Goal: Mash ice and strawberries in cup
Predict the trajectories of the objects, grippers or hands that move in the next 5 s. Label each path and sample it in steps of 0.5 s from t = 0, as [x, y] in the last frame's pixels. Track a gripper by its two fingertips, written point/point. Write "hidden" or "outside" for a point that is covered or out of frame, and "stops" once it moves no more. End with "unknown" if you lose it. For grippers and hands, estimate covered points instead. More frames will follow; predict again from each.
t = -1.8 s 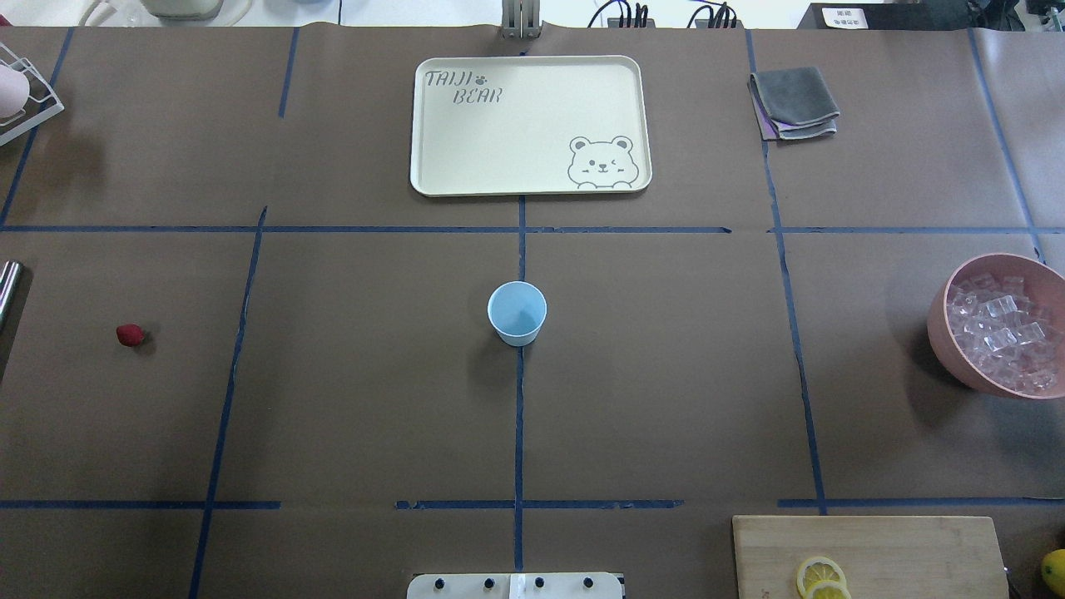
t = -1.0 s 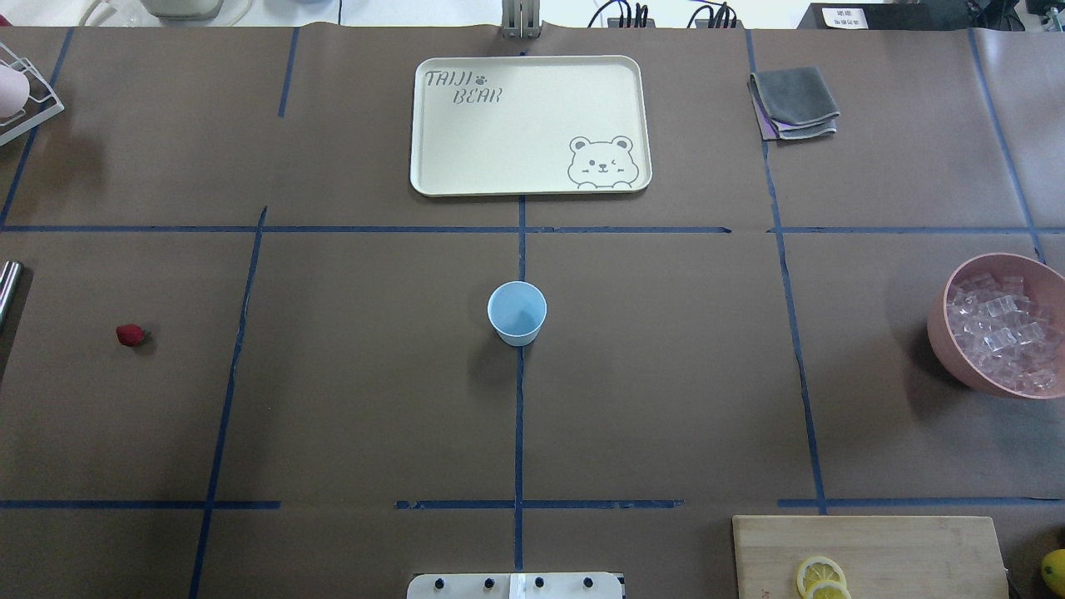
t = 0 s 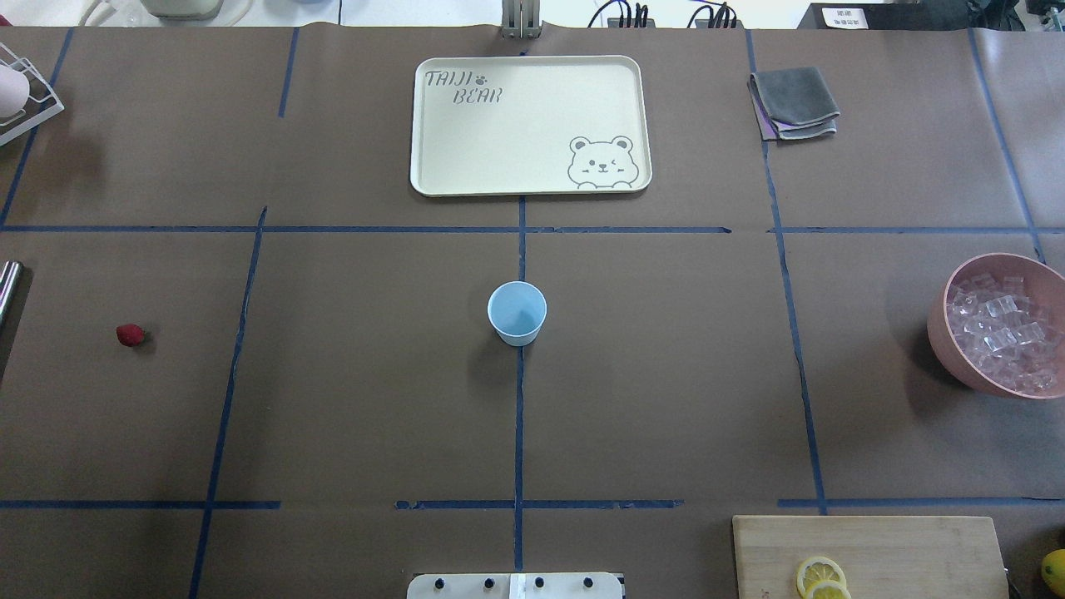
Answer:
clear ice cube: [998, 310] [998, 310] [998, 310] [998, 310] [996, 313] [994, 317] [992, 318] [987, 303] [971, 270] [758, 245] [613, 286]
robot's right gripper: outside [1052, 295]/outside [1006, 306]/[1061, 284] [995, 308]/[1052, 290] [985, 321]/[1036, 305] [986, 325]/[1028, 311] [986, 326]/[1021, 314] [988, 309]/[1002, 304] [955, 256]/[969, 252] [753, 245]/[769, 248] [572, 289]/[588, 294]

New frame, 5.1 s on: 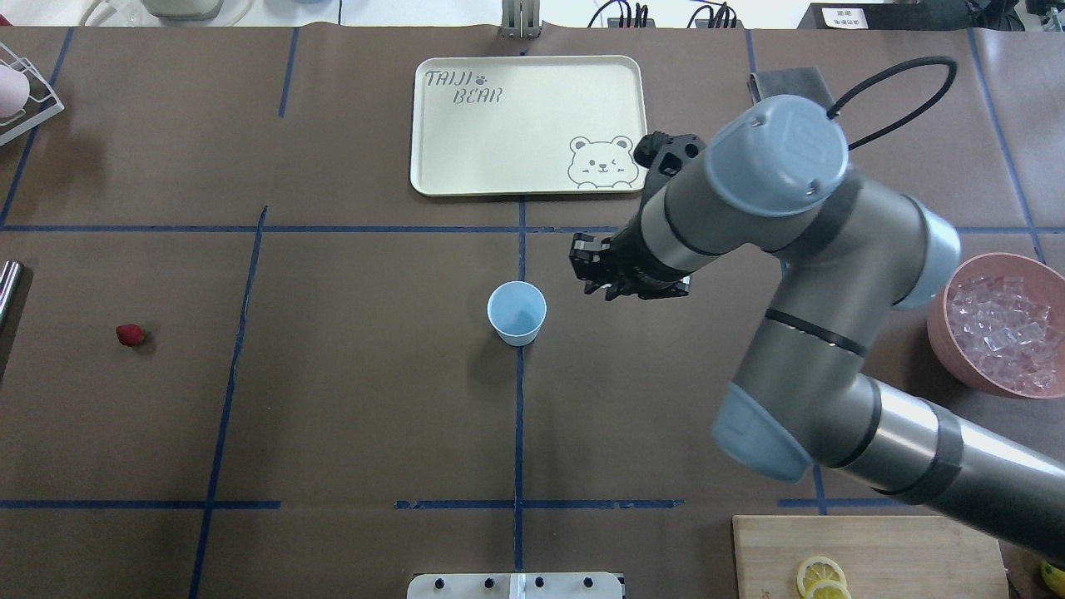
clear ice cube: [596, 291] [544, 297] [517, 311] stops
robot's right gripper: [559, 290]/[575, 295] [503, 304]/[518, 309] [489, 291]/[544, 311] [663, 245]/[724, 273] [907, 298]/[970, 312] [991, 328]/[1061, 343] [992, 319]/[1058, 350] [974, 318]/[1032, 352] [973, 323]/[1027, 355] [978, 328]/[1025, 357] [986, 336]/[1012, 352]

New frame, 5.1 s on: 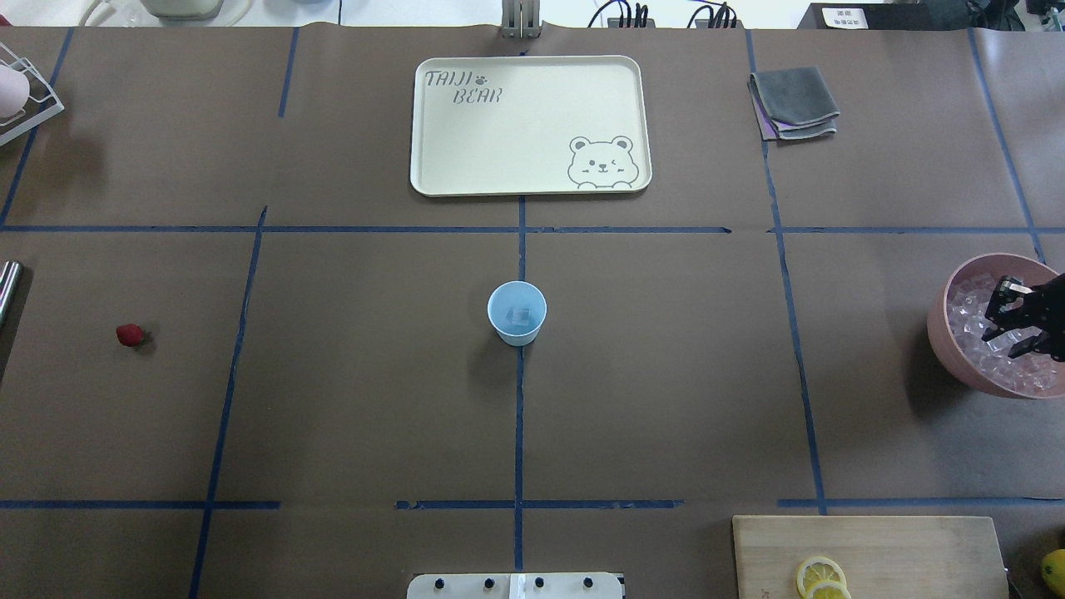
clear ice cube: [998, 344] [978, 328] [821, 305] [655, 291] [537, 312] [511, 306] [509, 312] stops
robot's right gripper: [987, 337]/[1009, 351] [969, 318]/[985, 328] [870, 269]/[885, 280] [642, 284]/[657, 296] [531, 302]/[546, 313] [504, 293]/[519, 303] [504, 302]/[519, 312] [490, 296]/[538, 327] [639, 258]/[695, 302] [837, 272]/[902, 295] [979, 313]/[1052, 317]

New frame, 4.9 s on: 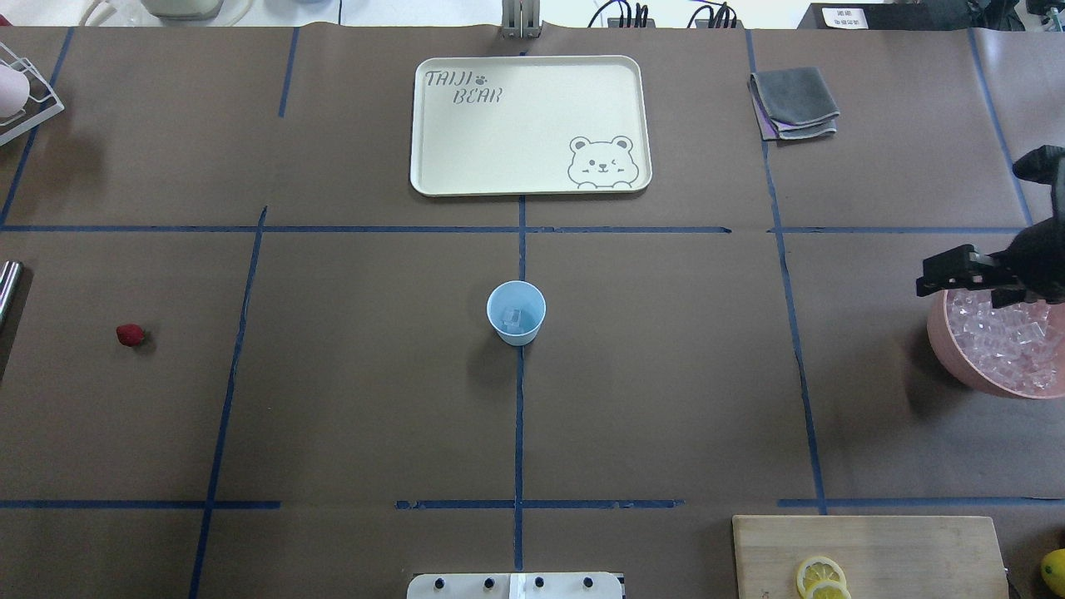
clear ice cube: [1027, 334] [1027, 334] [1027, 334] [1026, 335] [1021, 336] [1017, 337] [947, 327] [844, 310] [741, 294] [587, 286] [521, 283]
robot's right gripper: [967, 307]/[1039, 312] [996, 326]/outside [999, 337]/[1060, 317] [1000, 343]/[1053, 325] [1000, 344]/[1047, 327] [1003, 342]/[1039, 330] [1011, 334]/[1025, 329] [961, 301]/[976, 298] [750, 282]/[765, 286] [564, 284]/[580, 290] [511, 274]/[526, 281]

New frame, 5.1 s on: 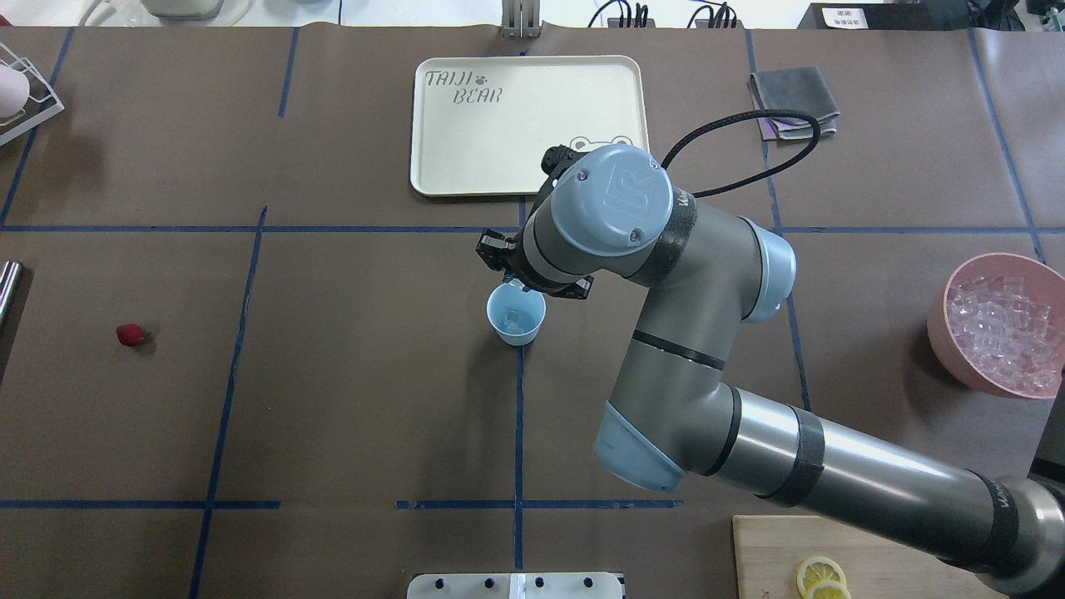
red strawberry: [131, 334] [131, 334] [131, 334] [131, 334] [131, 334] [131, 334] [131, 334] [131, 334] [131, 334] [131, 334] [209, 329]
clear ice cube: [517, 283] [515, 307] [519, 315] stops
robot's left gripper: outside outside outside outside [10, 324]/[69, 341] [70, 309]/[129, 325] [102, 319]/[161, 329] [106, 323]/[164, 332] [109, 326]/[163, 334] [114, 329]/[160, 336] [131, 332]/[152, 335]
robot's right gripper: [511, 277]/[526, 284] [507, 299]/[527, 307] [488, 280]/[545, 305] [610, 236]/[675, 271] [777, 250]/[847, 275] [802, 260]/[873, 282] stops

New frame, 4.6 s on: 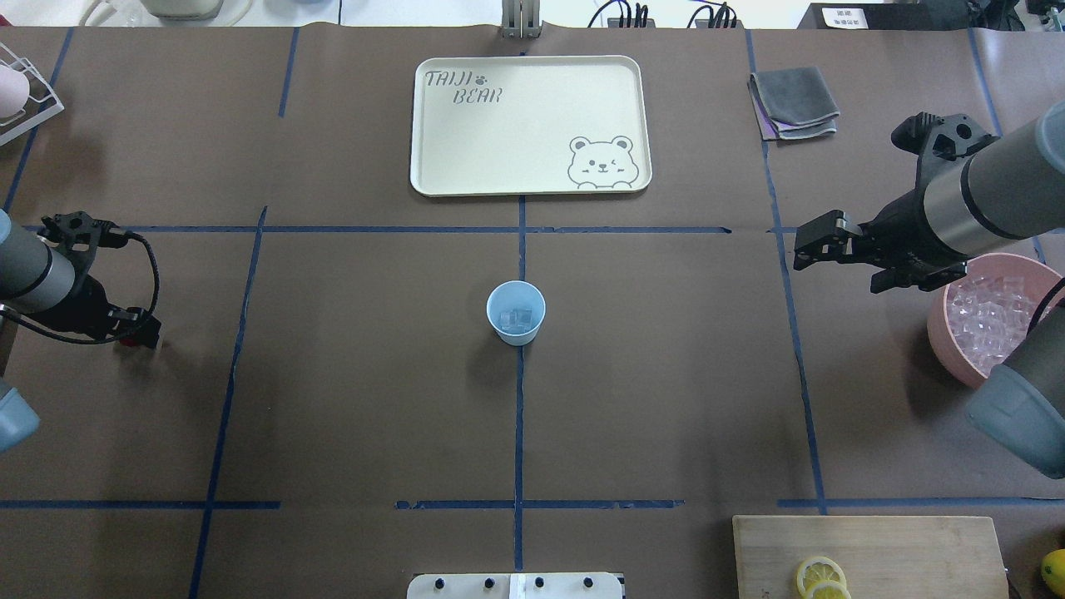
red strawberry: [131, 334] [238, 327] [345, 320] [467, 318] [507, 305] [512, 304] [522, 319] stops
robot's left gripper: [115, 329]/[160, 336] [137, 329]/[157, 332] [274, 299]/[293, 298] [461, 318]/[482, 313] [496, 298]/[517, 293] [488, 296]/[527, 286] [469, 292]/[520, 278] [289, 262]/[338, 263] [58, 229]/[102, 238] outside/[26, 249] outside/[15, 255]
robot's right gripper: [798, 264]/[868, 284] [798, 264]/[868, 284] [809, 266]/[880, 287] [825, 274]/[896, 296] [826, 275]/[898, 296] [825, 273]/[896, 295] [826, 274]/[898, 296] [849, 279]/[922, 297] [919, 278]/[993, 291] [957, 283]/[1033, 297] [958, 284]/[1034, 298]

